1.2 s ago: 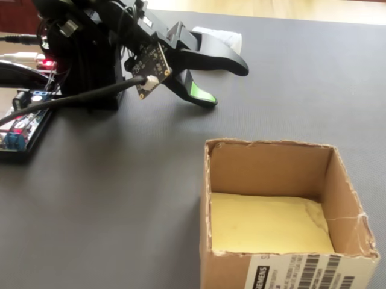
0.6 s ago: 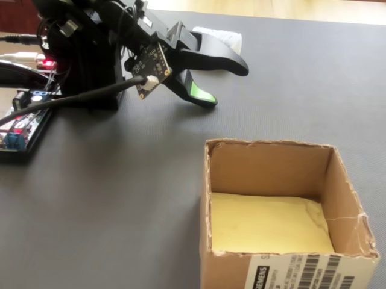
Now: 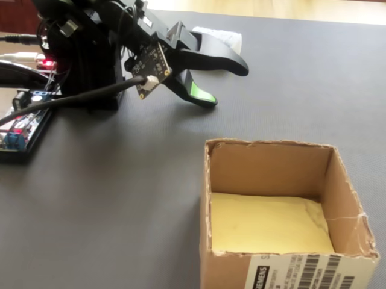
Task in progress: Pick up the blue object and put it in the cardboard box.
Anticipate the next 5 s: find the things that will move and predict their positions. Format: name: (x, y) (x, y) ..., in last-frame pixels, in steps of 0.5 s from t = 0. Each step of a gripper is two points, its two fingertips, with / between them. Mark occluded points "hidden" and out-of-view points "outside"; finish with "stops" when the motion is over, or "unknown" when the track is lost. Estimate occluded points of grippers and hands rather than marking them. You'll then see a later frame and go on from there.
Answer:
light blue cylindrical roll: (217, 45) (217, 45) (217, 45) (217, 45) (217, 45) (217, 45) (217, 45) (217, 45) (218, 45) (220, 45) (225, 48)
black robot gripper: (215, 103)/(246, 72) (215, 99)/(245, 67) (214, 96)/(245, 62) (209, 84)/(236, 47) (200, 73)/(223, 34) (194, 67)/(215, 29) (195, 60)/(214, 29) (194, 55)/(212, 29) (192, 58)/(216, 33) (199, 55)/(221, 35) (208, 57)/(229, 37)

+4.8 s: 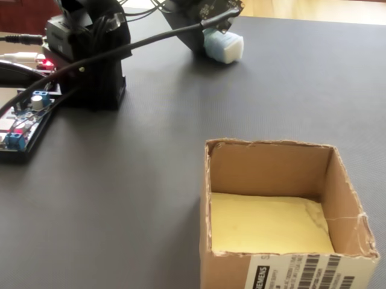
light blue cylindrical roll: (222, 45) (230, 51) (244, 65) (266, 67) (276, 114) (249, 205) (239, 222) stops
black robot gripper: (203, 54)/(224, 37) (215, 60)/(238, 37) (232, 73)/(258, 49) (255, 76)/(287, 48) (269, 119)/(304, 98) (283, 133)/(312, 94) (297, 99)/(325, 52) (286, 65)/(314, 18) (241, 76)/(268, 38) (224, 91)/(252, 57) (215, 96)/(246, 65)

